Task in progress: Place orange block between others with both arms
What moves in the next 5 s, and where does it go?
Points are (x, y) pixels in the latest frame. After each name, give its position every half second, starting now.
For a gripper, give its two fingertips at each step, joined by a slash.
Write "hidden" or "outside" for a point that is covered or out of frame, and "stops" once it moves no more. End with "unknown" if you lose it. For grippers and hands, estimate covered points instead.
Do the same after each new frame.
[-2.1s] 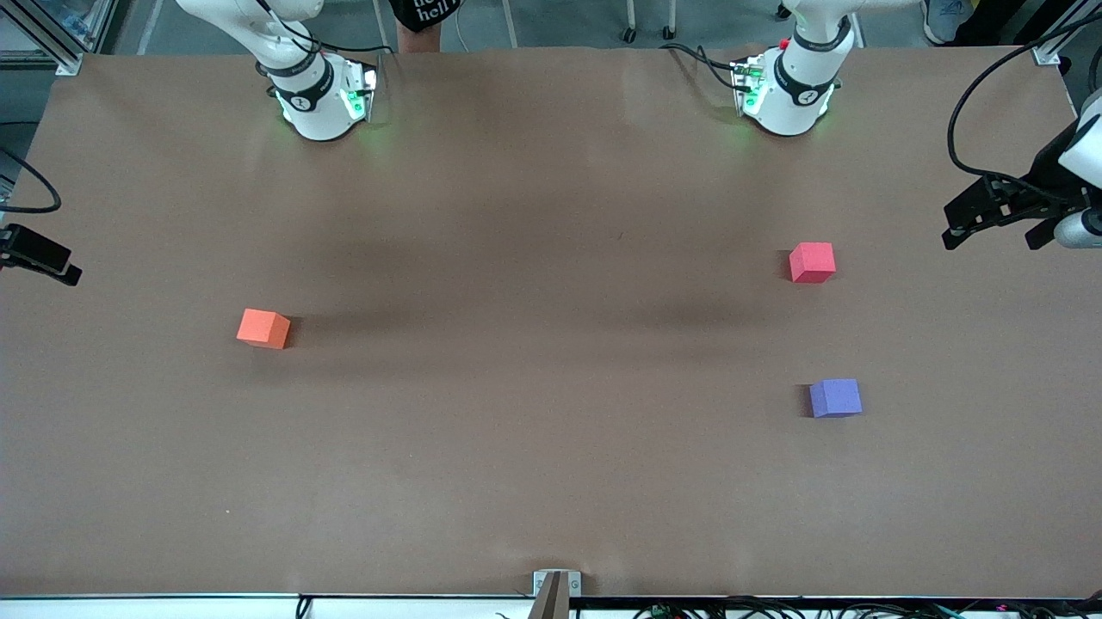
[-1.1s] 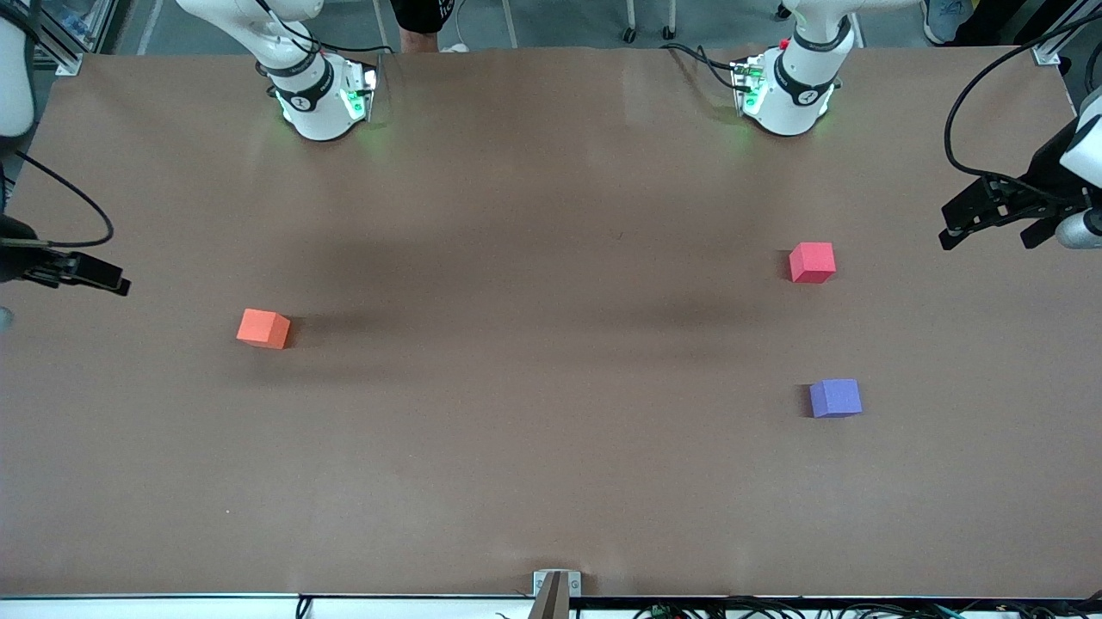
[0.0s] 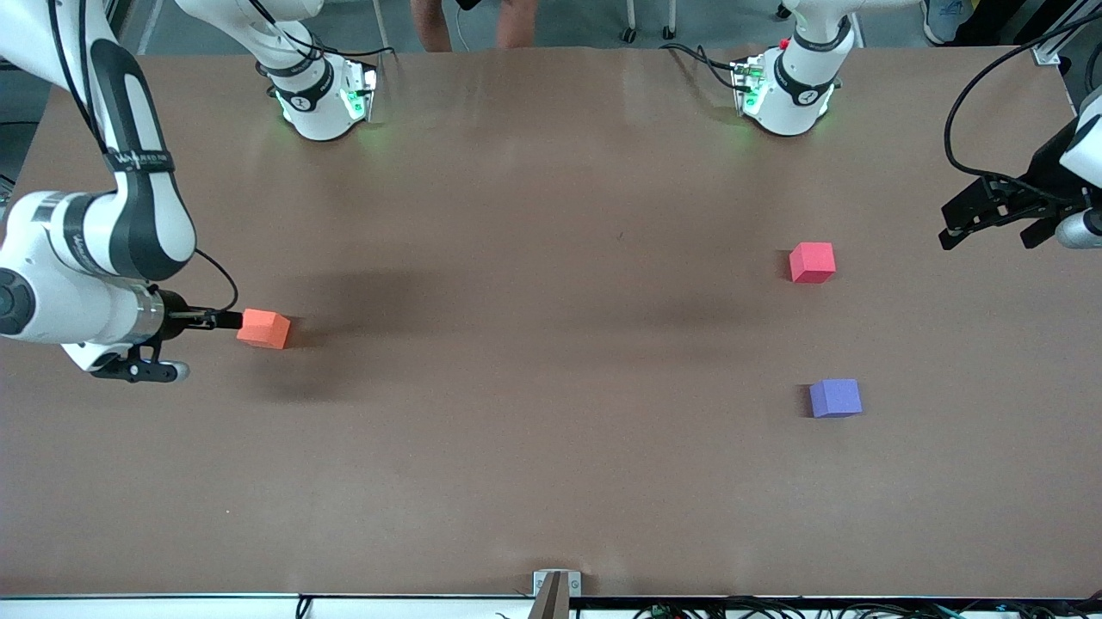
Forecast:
orange block: (263, 328) (263, 328) (263, 328) (263, 328) (264, 329) (272, 332) (335, 349) (420, 333) (504, 318) stops
robot's left gripper: (945, 244)/(1021, 243) (945, 244)/(1021, 243) (945, 244)/(1021, 243) (945, 244)/(1021, 243) (945, 244)/(1021, 243) (945, 244)/(1020, 243) (944, 244)/(1019, 242) (943, 242)/(1019, 241) (943, 241)/(1019, 240) (943, 241)/(1019, 240) (923, 241)/(994, 242)
robot's right gripper: (188, 318)/(238, 322) (205, 330)/(253, 333) (217, 326)/(263, 329) (229, 324)/(272, 329) (235, 325)/(275, 329) (249, 329)/(275, 331) (320, 351)/(348, 339) (452, 324)/(471, 303) (507, 322)/(515, 298) (510, 332)/(516, 302) (495, 327)/(508, 283)

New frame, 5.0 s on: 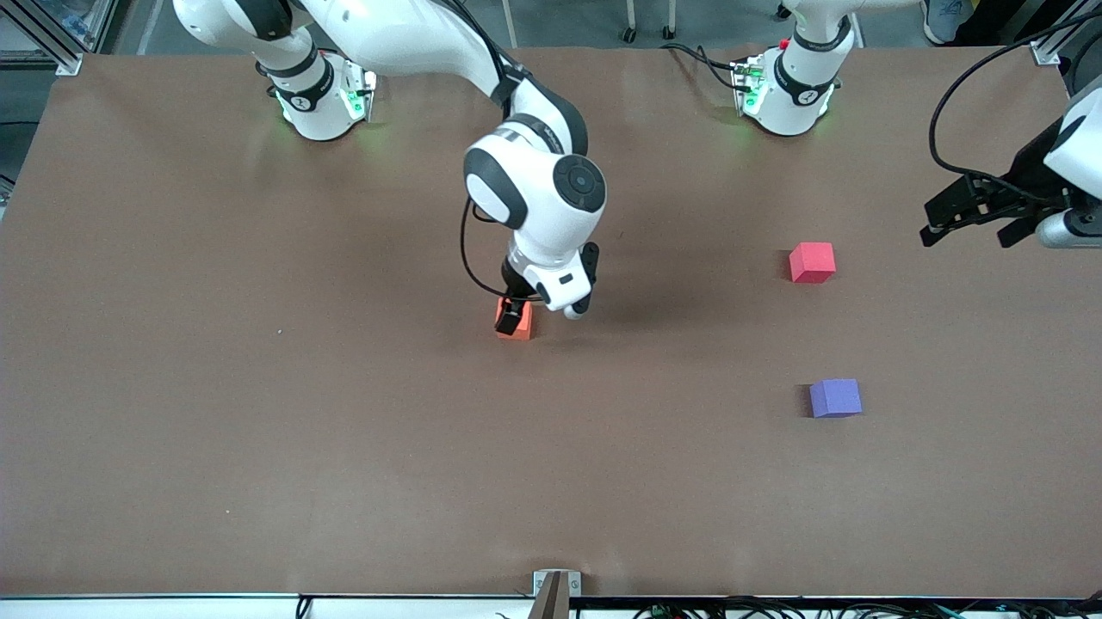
robot's left gripper: (927, 241)/(999, 242) (807, 262)/(871, 266) (632, 284)/(689, 282) (528, 314)/(581, 308) (494, 317)/(544, 314) (491, 317)/(537, 315) (486, 321)/(531, 318) (488, 330)/(525, 326) (512, 342)/(539, 336) (611, 373)/(640, 363) (731, 376)/(761, 367)
robot's right gripper: (500, 326)/(512, 282) (337, 382)/(386, 344) (260, 377)/(328, 369) (50, 365)/(125, 377) outside/(26, 327) outside/(30, 298) outside/(69, 272) (18, 263)/(89, 270) (9, 263)/(81, 269) outside/(70, 262) outside/(70, 259)

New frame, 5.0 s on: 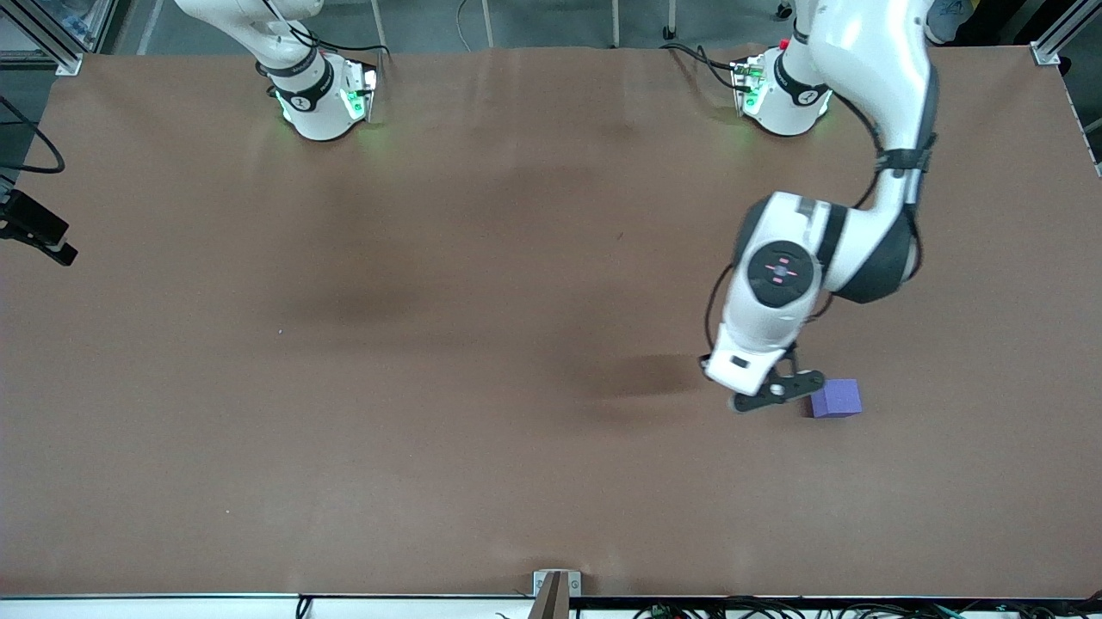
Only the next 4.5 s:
orange block: hidden (793, 345) (822, 336) (820, 332) stops
robot's left gripper: (723, 376)/(753, 367) (785, 365)/(812, 355) (815, 357)/(841, 345) (811, 351)/(836, 340) (809, 349)/(841, 335) (804, 355)/(843, 338) (801, 351)/(845, 335) (805, 349)/(854, 339) (842, 355)/(899, 345) (915, 321)/(988, 320)

